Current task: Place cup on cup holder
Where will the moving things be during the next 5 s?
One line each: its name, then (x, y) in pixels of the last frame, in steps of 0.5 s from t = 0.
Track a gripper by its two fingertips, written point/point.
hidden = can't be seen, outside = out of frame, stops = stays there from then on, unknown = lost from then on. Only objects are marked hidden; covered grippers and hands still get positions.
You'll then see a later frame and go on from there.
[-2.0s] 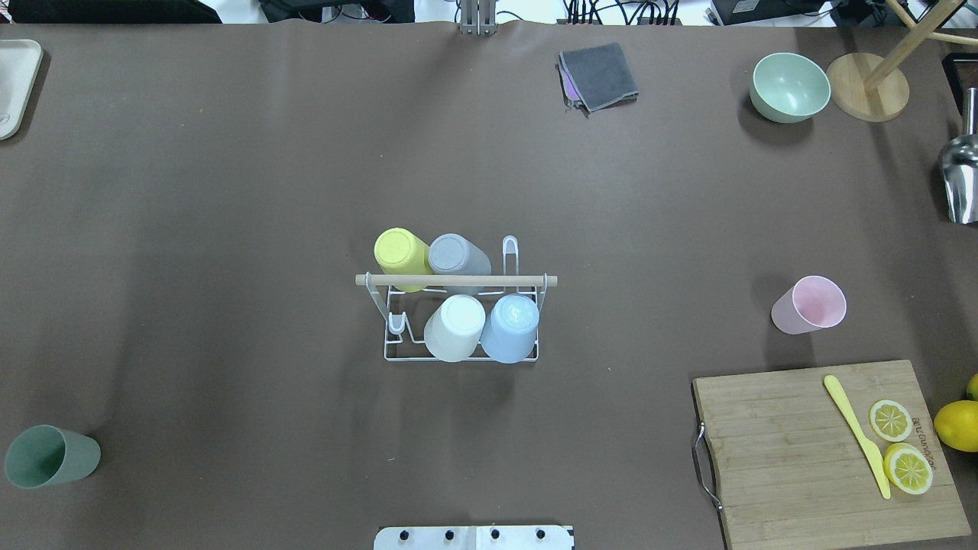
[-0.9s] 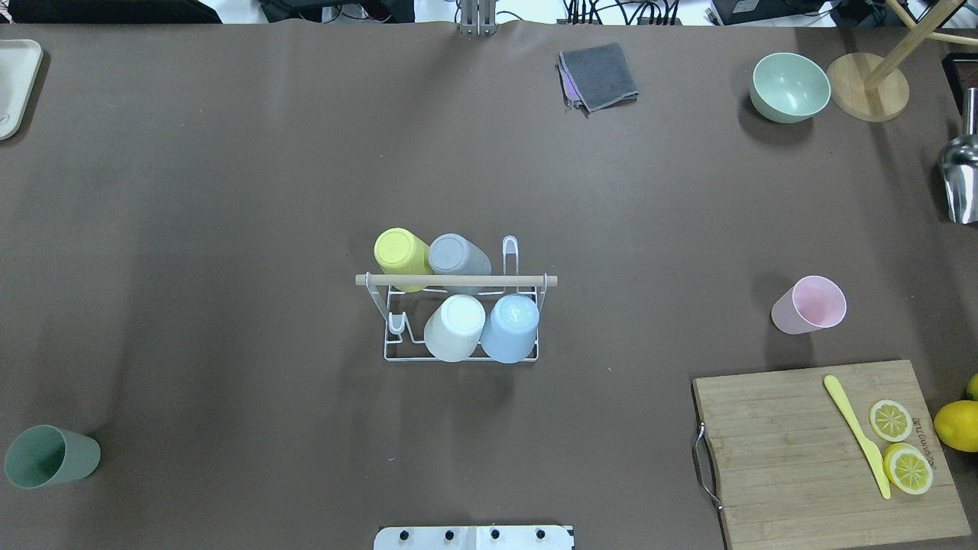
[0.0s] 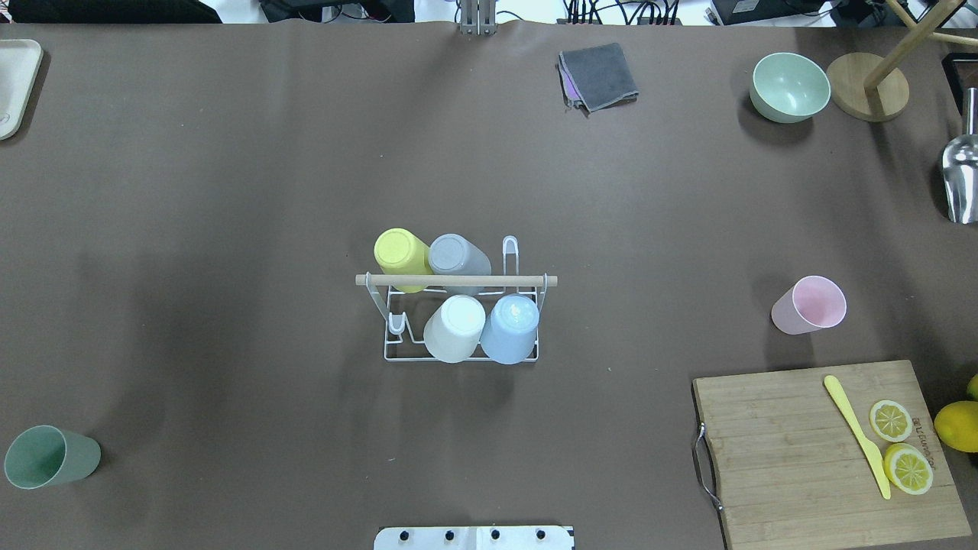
robot's left gripper: outside outside/(26, 96) outside/(56, 84) (21, 125)/(88, 125) (47, 185)/(114, 186) (38, 236)/(110, 237) (35, 291)/(108, 294) (56, 322)/(125, 331) (53, 351)/(119, 364) (42, 385)/(107, 401) (47, 402)/(110, 420)
robot's right gripper: outside (884, 174)/(946, 178) (833, 185)/(894, 186) (828, 196)/(888, 195) (824, 217)/(884, 216) (812, 235)/(873, 235) (785, 251)/(843, 251) (773, 267)/(830, 265) (776, 273)/(833, 271) (776, 281)/(831, 279) (773, 289)/(829, 286)

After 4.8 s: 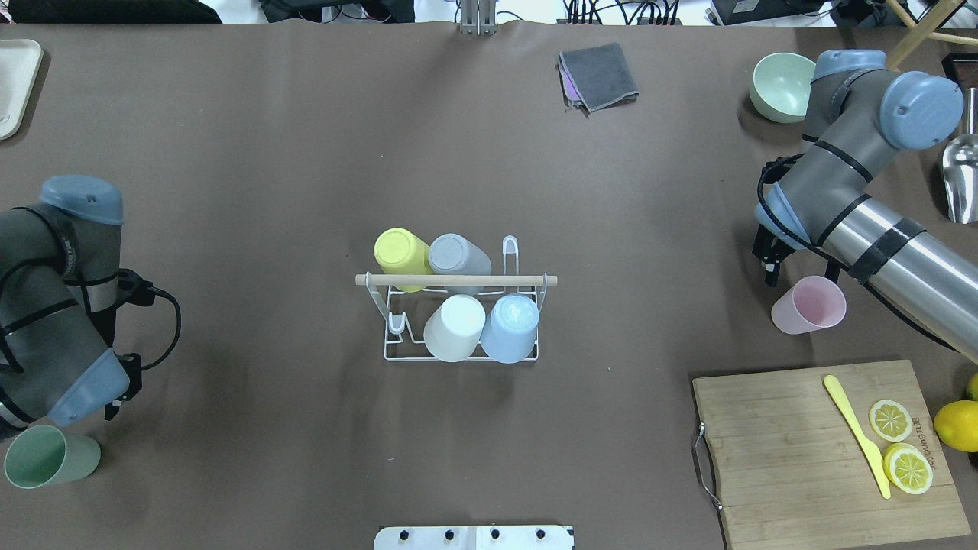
green cup: (50, 457) (50, 457) (50, 457) (50, 457) (50, 457) (50, 458) (48, 461) (46, 464) (45, 465) (43, 447) (43, 396)
pink cup: (810, 306) (810, 306) (810, 306) (813, 306) (815, 307) (821, 292) (850, 252) (881, 209) (896, 182) (872, 182) (855, 182)
robot's left gripper: (45, 398)/(109, 415) (46, 410)/(109, 428) (48, 415)/(111, 435) (39, 427)/(101, 448) (31, 436)/(92, 457) (27, 443)/(88, 465) (32, 451)/(90, 472) (36, 458)/(82, 475) (36, 457)/(81, 474) (32, 442)/(79, 457) (35, 396)/(82, 408)
robot's right gripper: (774, 285)/(830, 283) (775, 297)/(831, 294) (775, 309)/(829, 306) (779, 315)/(830, 314) (786, 318)/(829, 318) (789, 305)/(832, 305) (816, 262)/(857, 262) (863, 202)/(900, 203) (866, 183)/(898, 185) (840, 178)/(862, 180) (830, 178)/(836, 180)

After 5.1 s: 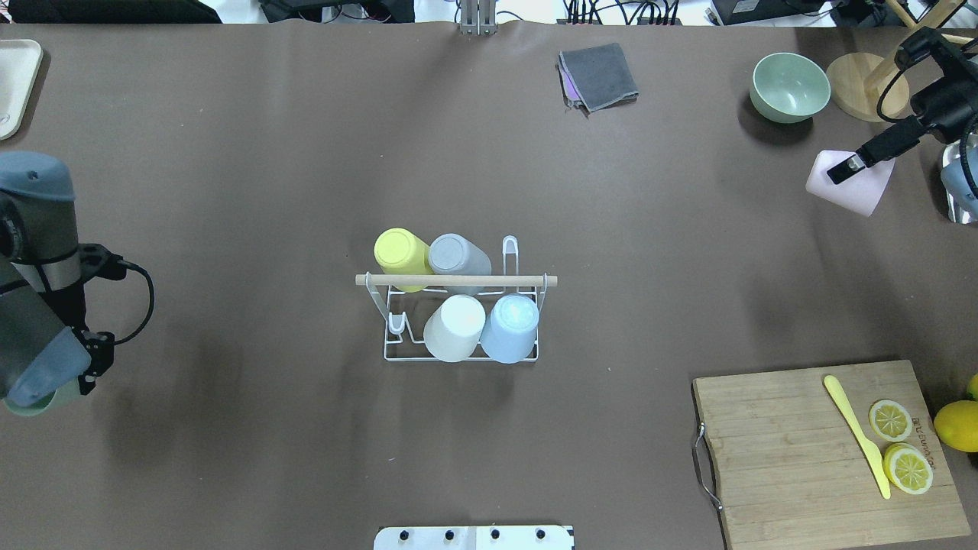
green cup: (43, 383) (50, 297) (61, 216) (71, 138) (95, 55) (145, 24) (204, 12) (259, 13) (300, 72) (343, 158) (370, 228)
pink cup: (851, 182) (831, 173) (777, 166) (721, 133) (660, 124) (614, 137) (575, 156) (541, 175) (530, 186) (520, 204) (517, 218)
robot's left gripper: (38, 381)/(85, 391) (42, 295)/(91, 303) (52, 214)/(102, 218) (68, 135)/(117, 135) (95, 40)/(141, 34) outside outside outside (287, 57)/(323, 54) (333, 147)/(372, 150) (357, 214)/(397, 219)
robot's right gripper: (832, 178)/(832, 179) (824, 170)/(804, 166) (777, 168)/(741, 153) (725, 140)/(684, 118) (669, 131)/(627, 104) (604, 156)/(565, 123) (566, 182)/(529, 145) (546, 192)/(512, 154) (533, 207)/(502, 167) (523, 226)/(494, 186) (519, 240)/(491, 199)

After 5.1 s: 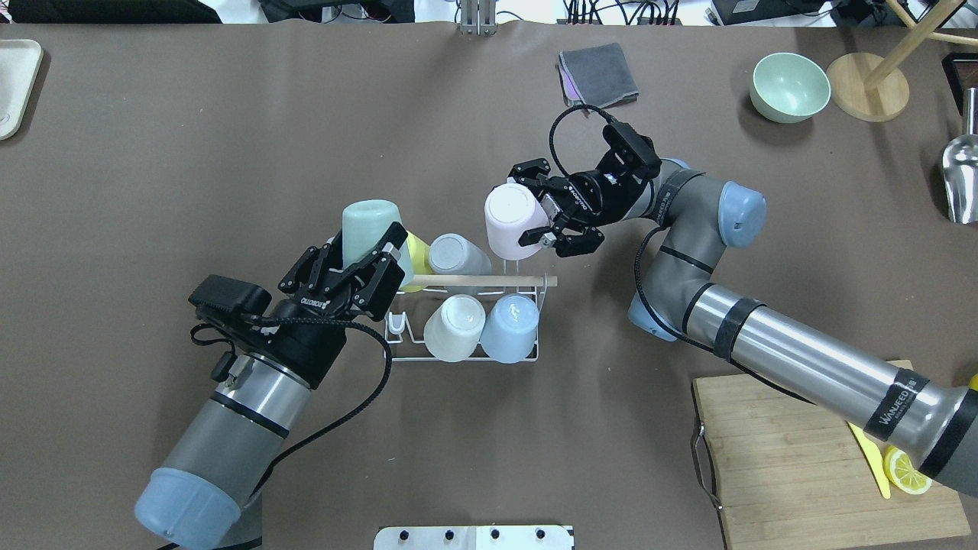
green cup: (376, 244) (381, 269) (387, 273) (385, 272) (384, 273) (382, 277) (379, 290) (379, 304) (389, 322) stops
pink cup: (516, 222) (512, 233) (512, 241) (509, 245) (511, 262) stops
robot's left gripper: (360, 227)/(400, 232) (362, 250)/(403, 256) (369, 253)/(410, 259) (367, 252)/(407, 257) (367, 253)/(407, 258) (364, 255)/(404, 260) (362, 255)/(403, 259) (347, 258)/(402, 263) (345, 258)/(401, 263) (334, 219)/(390, 222) (318, 131)/(373, 138)
robot's right gripper: (517, 244)/(490, 202) (514, 256)/(487, 215) (513, 263)/(486, 222) (515, 265)/(483, 219) (537, 241)/(501, 187) (594, 201)/(552, 150) (670, 203)/(620, 161) (737, 216)/(689, 186) (758, 219)/(723, 204) (761, 205)/(735, 206) (759, 187)/(738, 215)

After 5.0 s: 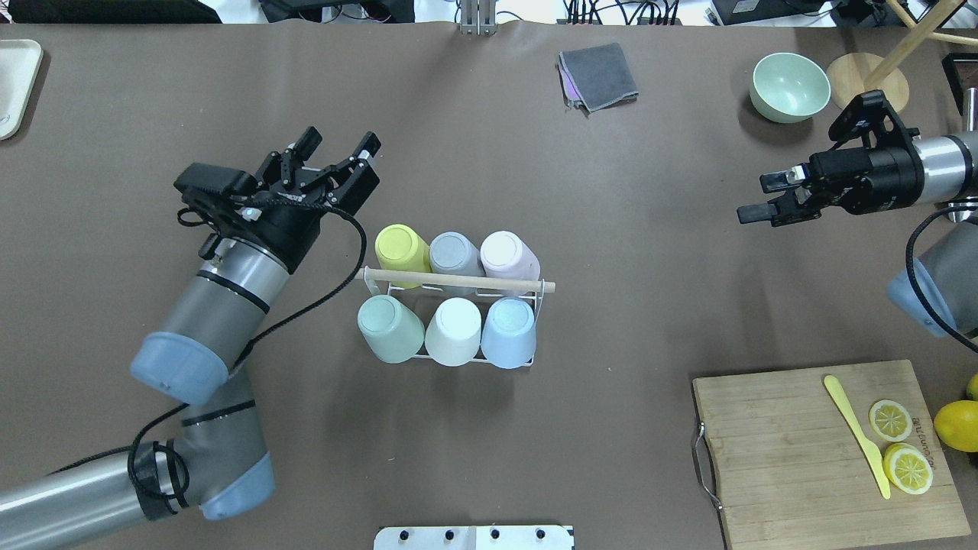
robot's left gripper: (320, 134)/(375, 141) (255, 95)/(308, 106) (212, 103)/(263, 116) (165, 111)/(218, 122) (121, 131)/(173, 140) (47, 142)/(100, 155) outside/(14, 168) outside outside outside outside
robot's right gripper: (759, 188)/(738, 214) (766, 155)/(755, 203) (795, 186)/(804, 226) (820, 216)/(841, 250) (831, 233)/(859, 263) (865, 260)/(903, 281) (915, 283)/(966, 290) (973, 293)/outside outside outside outside

